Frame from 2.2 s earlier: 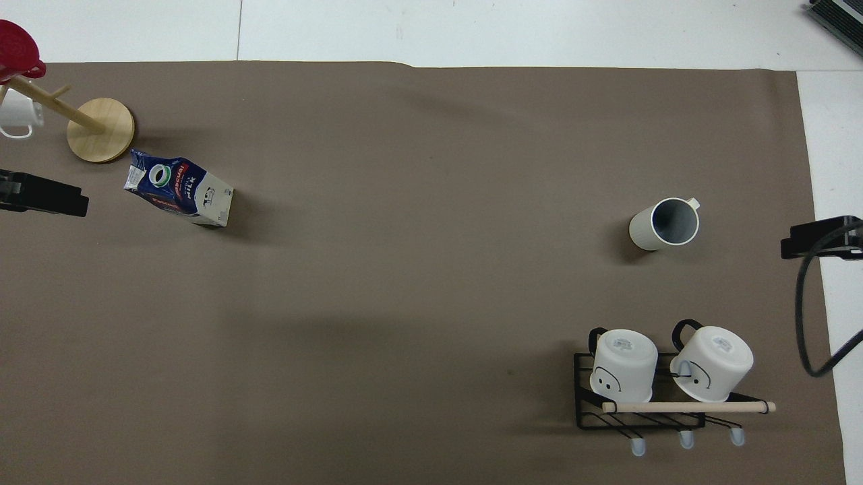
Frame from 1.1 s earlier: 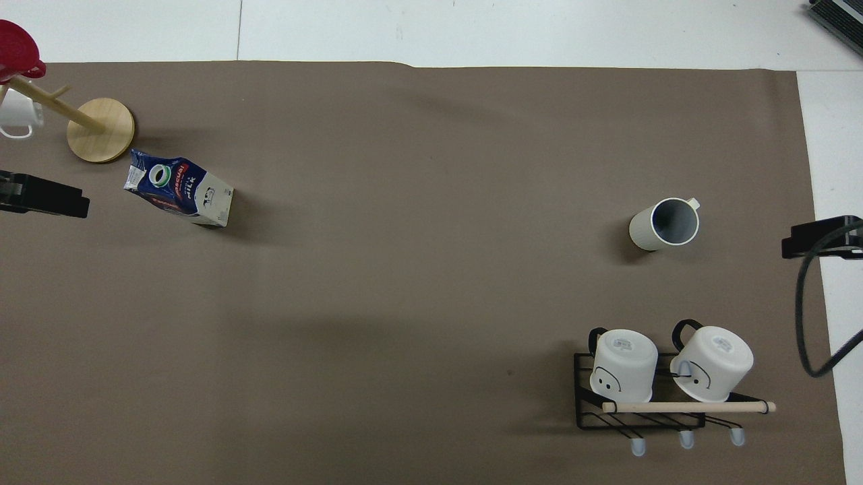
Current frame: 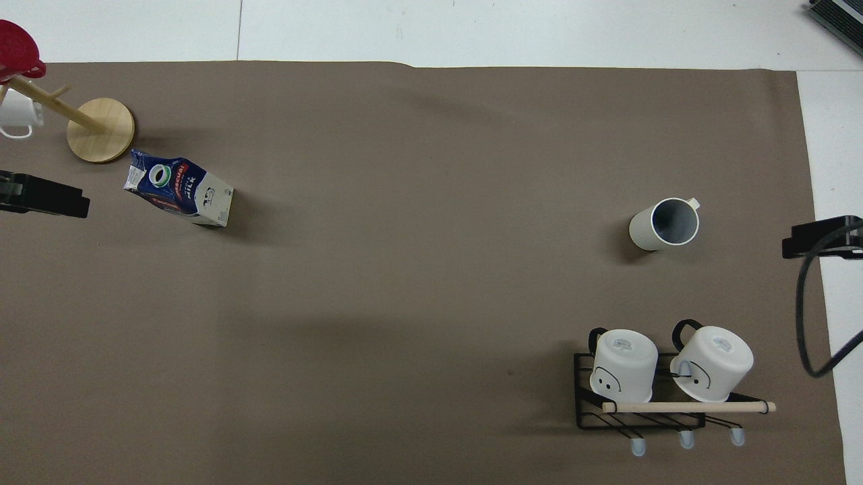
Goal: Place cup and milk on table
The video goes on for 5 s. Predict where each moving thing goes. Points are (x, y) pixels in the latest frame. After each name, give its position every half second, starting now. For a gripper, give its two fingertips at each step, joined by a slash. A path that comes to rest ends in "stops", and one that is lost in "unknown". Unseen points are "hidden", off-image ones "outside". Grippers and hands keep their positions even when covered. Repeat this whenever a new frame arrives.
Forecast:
white cup with grey inside: (665, 224) (665, 224) (665, 224) (665, 224) (665, 224) (665, 224) (664, 222) (661, 219) (616, 215) (552, 218) hidden
robot's right gripper: outside/(791, 248) outside/(792, 248) (818, 231)/(745, 228) (730, 214)/(670, 214) (685, 217)/(633, 219) (671, 221)/(622, 225) (657, 223)/(635, 226) (643, 216)/(641, 216) (612, 204)/(610, 204) (529, 211)/(527, 211) (465, 225)/(463, 225)

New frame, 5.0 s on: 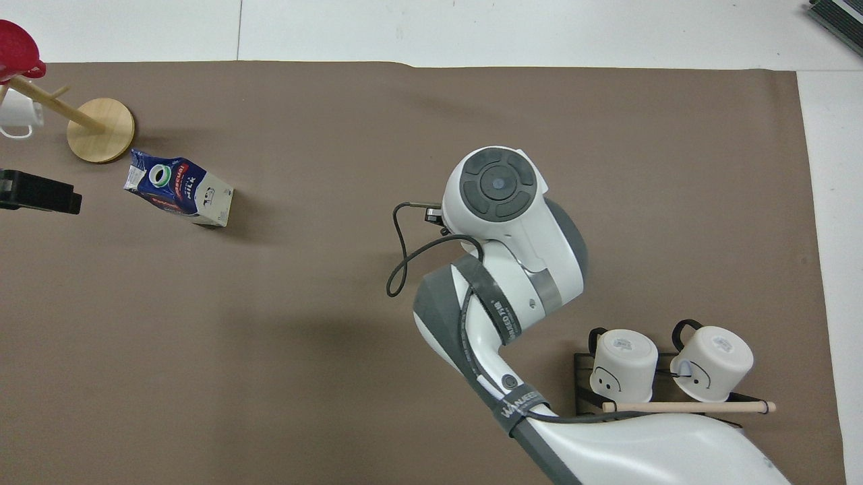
robot's left gripper: (70, 202)/outside (70, 205)/outside (70, 205)/outside (69, 203)/outside (68, 199)/outside (69, 184)/outside (117, 159)/(47, 152) (154, 165)/(92, 159) (189, 174)/(132, 167) (194, 181)/(142, 174) (189, 174)/(162, 170)
robot's right gripper: (466, 225)/(464, 224) (437, 224)/(435, 223) (423, 236)/(421, 235) (428, 237)/(418, 236) (484, 228)/(431, 222) (601, 215)/(535, 208) (741, 230)/(666, 223) (795, 235)/(722, 223) outside/(802, 229) outside/(801, 234) outside/(795, 240)

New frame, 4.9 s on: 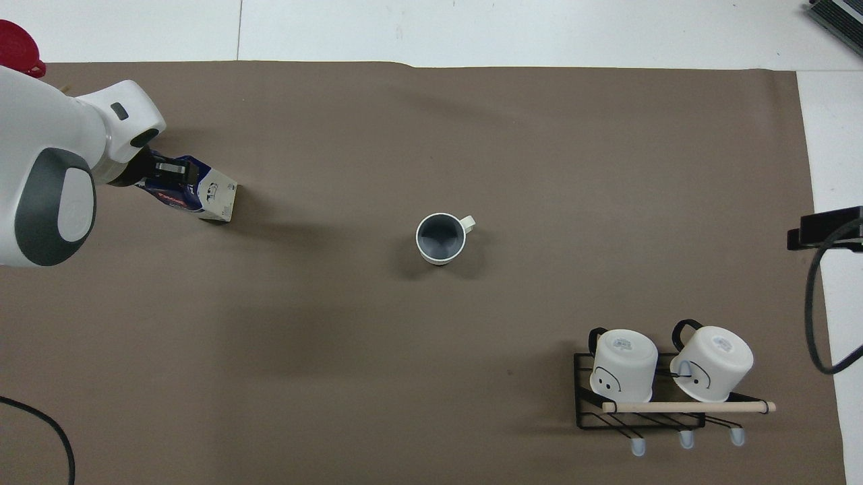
blue and white milk carton: (186, 186) (255, 193) (342, 223) (365, 226) stops
robot's left gripper: (186, 176)/(159, 172) (254, 181)/(230, 178) (344, 211)/(321, 210) (368, 218)/(345, 218) (379, 217)/(330, 217) (359, 196)/(300, 200) (242, 195)/(171, 196) (98, 191)/(17, 184) (66, 193)/outside (65, 198)/outside (60, 211)/outside

